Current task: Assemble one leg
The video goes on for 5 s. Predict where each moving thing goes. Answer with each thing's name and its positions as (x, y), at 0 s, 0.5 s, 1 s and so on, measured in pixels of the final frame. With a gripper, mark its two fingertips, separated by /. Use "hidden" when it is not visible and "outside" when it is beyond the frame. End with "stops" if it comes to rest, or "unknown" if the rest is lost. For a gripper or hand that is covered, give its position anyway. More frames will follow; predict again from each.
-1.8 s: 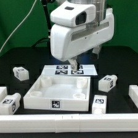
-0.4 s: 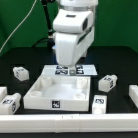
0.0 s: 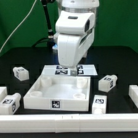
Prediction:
white square tabletop: (59, 93) (59, 93) (59, 93) (59, 93) (59, 93) (67, 96) (76, 101) (88, 101) (93, 102) stops
white table leg with tags: (99, 105) (99, 105) (99, 105) (99, 105) (99, 105) (107, 105) (116, 105) (129, 105) (134, 105) stops
gripper: (75, 74)/(82, 64) (63, 76)/(66, 67) (60, 82)/(64, 72) (61, 82)/(63, 75) (62, 79)/(62, 78) (66, 82)/(66, 81) (73, 87)/(73, 86) (83, 87)/(83, 86) (87, 85)/(87, 84) (80, 75)/(83, 68) (77, 76)/(86, 68)

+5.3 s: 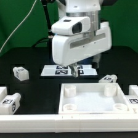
gripper: (77, 76)/(92, 69) (85, 74)/(105, 69) (84, 72)/(107, 70) (89, 69)/(109, 72) (91, 70)/(110, 73) (89, 72)/(109, 75) (88, 71)/(107, 75) (95, 71)/(116, 73) (98, 74)/(118, 77) (98, 78)/(118, 81) (104, 78)/(113, 79)

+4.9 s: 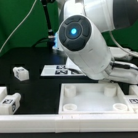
white table leg with tags: (107, 83) (104, 74) (104, 64) (108, 59) (111, 57) (112, 61) (114, 63) (115, 70) (117, 76) (119, 81) (121, 87)
gripper: (104, 78)/(113, 80) (101, 69)/(110, 70) (102, 62)/(111, 63) (105, 57)/(115, 57) (110, 60)/(122, 59) (108, 65)/(120, 63) (109, 69)/(122, 67) (108, 78)/(121, 76) (110, 81)/(122, 80) (115, 89)/(127, 87) (114, 92)/(126, 91)

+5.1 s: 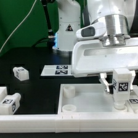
white table leg with tags: (122, 88) (121, 90) stops
gripper: (113, 93)/(125, 92) (113, 96)/(125, 95) (110, 98)/(123, 97) (103, 96)/(129, 94) (104, 75)/(133, 73) (106, 77)/(135, 73) (106, 80)/(135, 76) (105, 84)/(134, 79) (113, 82)/(126, 80) (113, 82)/(127, 81) (118, 80)/(130, 82)

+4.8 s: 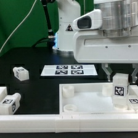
white table leg with tags: (121, 91) (121, 91) (124, 91) (124, 91) (124, 91) (124, 91) (121, 91) stops
gripper: (116, 81)/(129, 82) (120, 80)/(130, 82) (112, 80)/outside (109, 84)/outside (113, 86)/outside (111, 85)/(137, 81) (116, 85)/(129, 83) (117, 85)/(129, 83) (115, 84)/(129, 85) (115, 83)/(126, 86) (116, 83)/(126, 85)

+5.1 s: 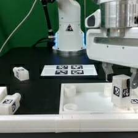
gripper: (114, 82)/(130, 86) (113, 82)/outside (108, 83)/outside (106, 85)/(134, 82) (114, 84)/(127, 83) (116, 83)/(129, 84) (118, 82)/(130, 84) (120, 81)/(128, 85) (112, 80)/(137, 85) (110, 82)/outside (108, 84)/(136, 83)

